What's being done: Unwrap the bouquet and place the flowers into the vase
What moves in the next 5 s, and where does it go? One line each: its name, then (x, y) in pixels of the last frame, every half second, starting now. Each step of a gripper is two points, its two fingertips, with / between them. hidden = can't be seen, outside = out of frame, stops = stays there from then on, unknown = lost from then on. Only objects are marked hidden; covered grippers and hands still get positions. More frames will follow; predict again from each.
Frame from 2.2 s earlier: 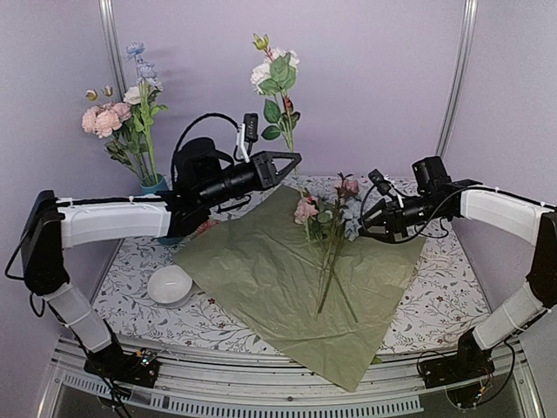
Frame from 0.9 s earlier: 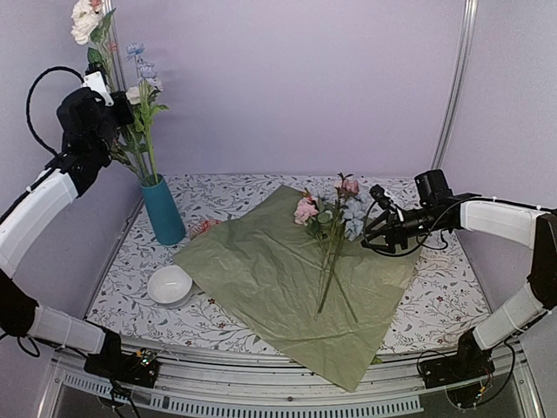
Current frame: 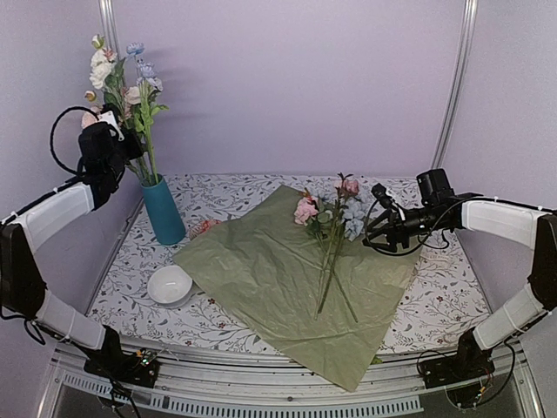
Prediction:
white flower stem with green leaves: (123, 118) (134, 141) (136, 145) (137, 150) stops
dusty pink rose stem: (335, 237) (335, 237) (335, 237) (335, 237) (335, 237) (335, 237) (335, 237) (335, 237) (336, 233) (341, 223) (336, 200)
robot's left gripper: (133, 133)/(133, 133) (145, 154)/(145, 154) (147, 167)/(148, 167) (130, 166)/(142, 160) (180, 168)/(190, 165) (287, 200)/(297, 200) (313, 249)/(323, 250) (319, 260)/(327, 260) (327, 265)/(330, 264) (333, 263)/(333, 263) (334, 214)/(334, 214)
robot's right gripper: (364, 242)/(368, 230) (364, 244)/(367, 232) (363, 246)/(367, 234) (363, 247)/(367, 235) (362, 245)/(366, 234) (366, 240)/(371, 231) (367, 239)/(373, 230) (367, 240)/(372, 232) (367, 241)/(372, 233) (367, 241)/(372, 233) (366, 217)/(369, 209)

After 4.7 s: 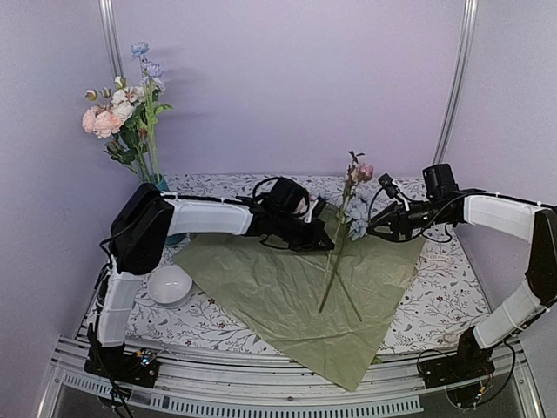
dusty pink rose stem: (343, 218) (330, 185) (316, 153) (309, 141) (308, 145) (305, 145) (263, 142) (178, 121) (139, 100) (137, 97) (145, 129)
robot's left gripper: (332, 248)/(332, 248) (330, 201)/(330, 201) (323, 178)/(323, 178) (313, 178)/(321, 174) (308, 141)/(312, 139) (311, 145)/(311, 145) (269, 144)/(269, 144) (164, 115)/(164, 115) (131, 87)/(131, 87) (128, 83)/(128, 83) (143, 126)/(143, 126)
robot's right gripper: (368, 231)/(373, 222) (355, 216)/(355, 209) (331, 220)/(331, 218) (329, 225)/(329, 225) (327, 231)/(327, 231) (328, 236)/(328, 232) (368, 228)/(372, 223) stops

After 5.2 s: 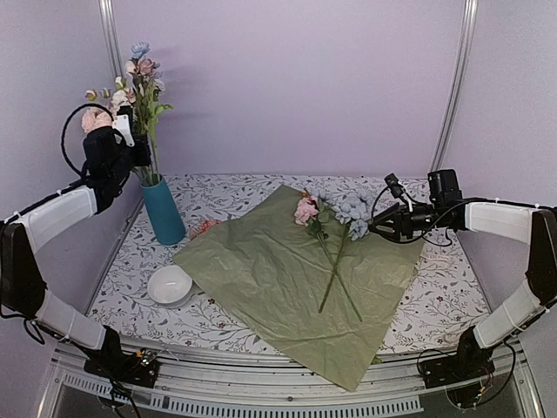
dusty pink rose stem: (149, 143) (151, 155) stops
light blue flower stem: (343, 242) (343, 242) (343, 242) (343, 242) (343, 242) (342, 239) (341, 235) (340, 232) (329, 196) (317, 155) (305, 117)
robot's left gripper: (145, 137)/(145, 137) (143, 151)/(146, 151) (131, 155)/(142, 153) (218, 171)/(228, 173) (316, 225)/(328, 230) (333, 265)/(345, 272) (330, 274)/(337, 278) (327, 265)/(328, 266) (327, 198)/(327, 198) (325, 178)/(326, 178) (322, 172)/(323, 172)
robot's right gripper: (370, 228)/(373, 221) (370, 229)/(373, 222) (369, 232)/(373, 226) (369, 232)/(373, 227) (369, 233)/(374, 227) (371, 232)/(376, 226) (371, 231)/(377, 226) (372, 226)/(377, 221) (371, 202)/(374, 196) (333, 219)/(331, 212) (323, 223)/(323, 223)

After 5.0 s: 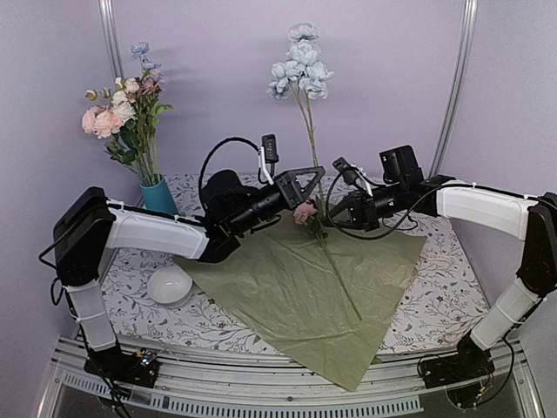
light blue flower stem: (305, 117) (303, 123) (301, 129) (290, 129) (240, 104) (195, 94) (152, 90) (117, 96) (128, 128) (137, 151) (139, 153)
robot's left gripper: (323, 171)/(323, 171) (301, 159)/(309, 158) (302, 143)/(308, 141) (306, 151)/(306, 151) (258, 125)/(258, 125) (175, 116)/(176, 116) (129, 97)/(129, 97) (126, 106)/(126, 106) (140, 150)/(140, 149) (143, 165)/(147, 164) (128, 172)/(141, 165)
robot's right gripper: (323, 223)/(323, 222) (328, 240)/(328, 239) (330, 245)/(330, 244) (334, 258)/(334, 249) (361, 235)/(364, 226) (361, 234)/(365, 225) (364, 232)/(369, 223) (366, 232)/(371, 223) (367, 233)/(372, 224) (366, 235)/(371, 226) (359, 243)/(364, 236)

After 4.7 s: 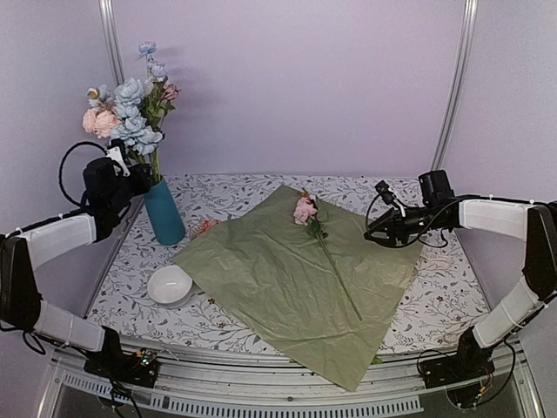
pink peony stem with leaves: (326, 247) (326, 247) (326, 247) (326, 244) (329, 213) (330, 188) (330, 178) (331, 178) (333, 179) (332, 181) (326, 182)
robot's left gripper: (138, 170)/(149, 166) (142, 177)/(153, 172) (225, 203)/(233, 203) (271, 256)/(273, 256) (273, 283)/(273, 283) (271, 270)/(284, 272) (314, 193)/(325, 196) (334, 195)/(340, 195) (341, 195)/(342, 195) (340, 195)/(341, 195) (331, 193)/(336, 193)
robot's right gripper: (366, 236)/(370, 228) (351, 251)/(356, 243) (329, 261)/(336, 251) (328, 262)/(333, 257) (337, 243)/(338, 242) (343, 214)/(343, 214) (344, 204)/(344, 204) (345, 210)/(344, 210) (344, 212)/(344, 212) (346, 230)/(345, 225) (346, 237)/(346, 237)

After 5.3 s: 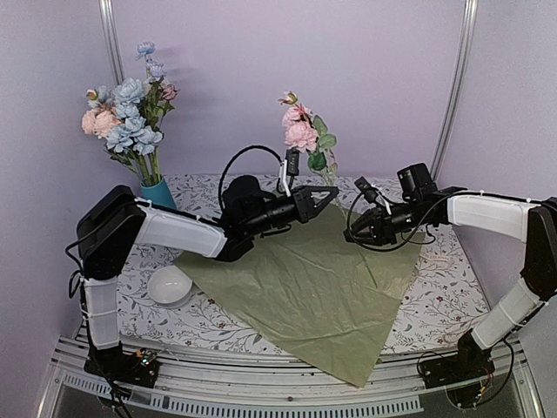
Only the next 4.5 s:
pink peony stem with leaves: (329, 179) (248, 139) (182, 107) (164, 95) (162, 82) (161, 108) (160, 140) (159, 154) (162, 159) (163, 160)
robot's left gripper: (336, 191)/(336, 191) (280, 140)/(281, 140) (176, 141)/(176, 141) (162, 107)/(162, 107) (157, 89)/(158, 89) (158, 116)/(159, 116) (158, 151)/(159, 151) (157, 166)/(159, 166) (139, 168)/(158, 169) (156, 201)/(184, 210)
robot's right gripper: (346, 239)/(345, 235) (368, 222)/(367, 214) (367, 222)/(369, 214) (367, 223)/(369, 214) (367, 223)/(370, 214) (368, 225)/(370, 216) (368, 225)/(370, 216) (367, 225)/(370, 216) (372, 222)/(376, 213) (398, 193)/(416, 180)

